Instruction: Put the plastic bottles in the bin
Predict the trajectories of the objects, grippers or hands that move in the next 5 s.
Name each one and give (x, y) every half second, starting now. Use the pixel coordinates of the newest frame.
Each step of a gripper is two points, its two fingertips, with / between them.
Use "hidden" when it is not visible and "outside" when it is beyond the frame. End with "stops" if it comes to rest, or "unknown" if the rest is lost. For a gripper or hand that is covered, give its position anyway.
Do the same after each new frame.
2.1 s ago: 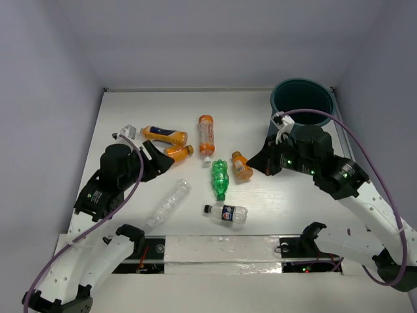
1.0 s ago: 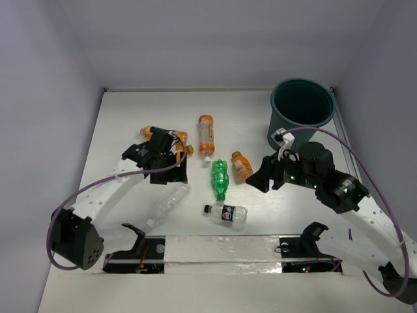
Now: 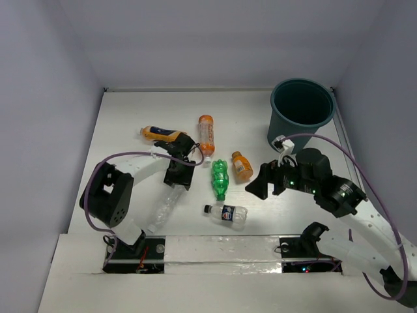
clear unlabeled bottle: (167, 205) (171, 186) (166, 177) (170, 170) (177, 160) (197, 128) (226, 88) (286, 76) (299, 87) (304, 108) hidden
tall bottle with orange label: (207, 138) (207, 138) (208, 137) (220, 110) (235, 67) (326, 57) (300, 112) (291, 111) (295, 112) (291, 109) (292, 110)
robot's left gripper: (177, 187)/(185, 189) (177, 161)/(189, 162) (171, 144)/(183, 145) (171, 143)/(183, 142) (176, 129)/(188, 129) (199, 94)/(209, 94) (224, 52)/(233, 51) (278, 38)/(287, 36) (287, 53)/(297, 51) (275, 52)/(298, 51) (159, 100)/(161, 98)
robot's right gripper: (245, 186)/(259, 178) (208, 142)/(228, 138) (202, 126)/(221, 125) (203, 127)/(214, 128) (211, 67)/(223, 70) (331, 40)/(345, 48) (314, 71)/(336, 82) (340, 97)/(340, 97) (327, 130)/(327, 130) (317, 126)/(318, 126) (279, 121)/(279, 121)

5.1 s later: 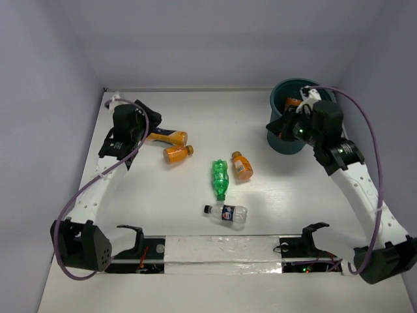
orange bottle with blue label: (164, 135) (164, 135) (164, 135) (164, 133) (166, 122) (186, 85) (198, 70) (217, 69) (251, 63) (283, 67) (300, 89)
small orange juice bottle: (242, 166) (242, 166) (242, 166) (242, 166) (242, 166) (242, 166) (243, 154) (266, 121) (302, 103) (308, 123) hidden
robot's left gripper: (149, 123)/(157, 115) (142, 147)/(153, 130) (146, 140)/(156, 123) (149, 138)/(156, 124) (149, 122)/(154, 112) (166, 68)/(174, 59) (174, 58)/(183, 50) (192, 57)/(202, 51) (230, 39)/(242, 33) (260, 46)/(274, 42) (284, 70)/(299, 71)
robot's right gripper: (267, 124)/(267, 124) (239, 143)/(255, 140) (237, 155)/(252, 150) (238, 162)/(251, 159) (238, 166)/(252, 161) (236, 163)/(255, 160) (237, 169)/(251, 167) (257, 108)/(272, 107) (292, 98)/(312, 105) (326, 94)/(326, 94) (327, 123)/(327, 123)

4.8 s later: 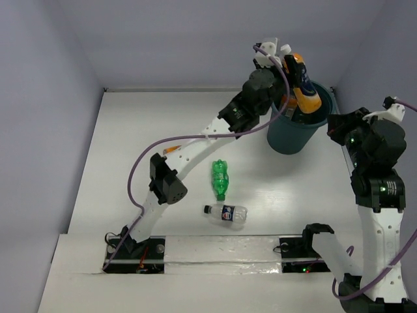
clear unlabeled bottle: hidden (306, 106) hidden (306, 106) (306, 106) (306, 106) (306, 106) hidden hidden (293, 102) (293, 102)
orange bottle with blue label: (302, 83) (297, 98) (295, 111) (291, 109) (291, 109) (291, 109) (291, 109) (291, 109) (291, 110) (292, 115) (293, 116)
green bottle: (220, 179) (220, 179) (220, 179) (220, 179) (220, 179) (220, 178) (228, 157) (269, 90) (314, 90) (311, 114) (311, 119)
robot's left gripper: (283, 62)/(298, 62) (283, 75)/(300, 77) (283, 74)/(310, 79) (185, 98)/(187, 97) (160, 152)/(177, 145) (165, 142)/(184, 142) (167, 135)/(187, 139) (166, 142)/(186, 147) (166, 146)/(186, 150) (166, 159)/(186, 162) (166, 162)/(185, 163)
robot's right gripper: (332, 113)/(332, 113) (322, 127)/(322, 127) (312, 126)/(315, 128) (267, 140)/(267, 140) (224, 163)/(243, 162) (213, 177)/(231, 175) (212, 160)/(223, 160) (284, 63)/(297, 67) (316, 79)/(330, 86) (308, 83)/(327, 91) (246, 169)/(262, 166)

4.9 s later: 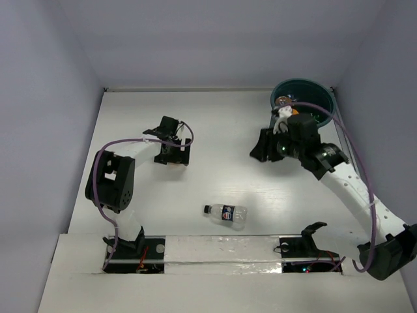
small orange juice bottle: (175, 155) (176, 151) (176, 150) (173, 153) (173, 154) (172, 155) (175, 146) (196, 124) (227, 89) (272, 67) (306, 81)
clear Pepsi bottle: (227, 213) (227, 213) (227, 213) (227, 213) (227, 213) (225, 211) (259, 133) (302, 87) (311, 92) (313, 100) (313, 100)
robot's left gripper: (167, 163)/(185, 164) (168, 157)/(187, 154) (172, 158)/(189, 148) (164, 157)/(180, 144) (165, 159)/(180, 147) (167, 157)/(178, 149) (164, 154)/(175, 147) (196, 130)/(209, 126) (219, 94)/(233, 91) (265, 73)/(280, 71) (301, 86)/(314, 84)
robot's right gripper: (250, 153)/(260, 151) (246, 178)/(263, 173) (245, 180)/(262, 175) (239, 189)/(256, 182) (225, 215)/(239, 203) (218, 219)/(228, 211) (218, 140)/(229, 135) (304, 74)/(318, 79) (306, 86)/(329, 93) (342, 85)/(342, 85) (337, 108)/(337, 108)

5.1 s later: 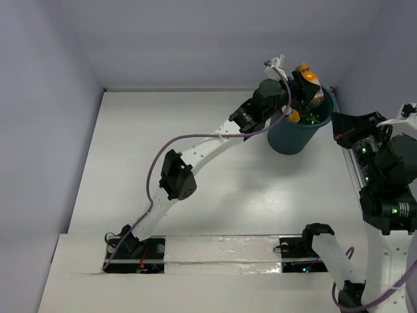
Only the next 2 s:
small orange juice bottle: (311, 83) (310, 105) (303, 107) stops
robot's left gripper: (303, 88)/(316, 86) (303, 94)/(323, 91) (301, 78)/(323, 76) (205, 57)/(232, 53) (152, 99)/(178, 94)
robot's right gripper: (334, 110)/(334, 111) (328, 113)/(329, 113) (330, 107)/(330, 107) (348, 91)/(356, 94) (350, 87)/(365, 92)

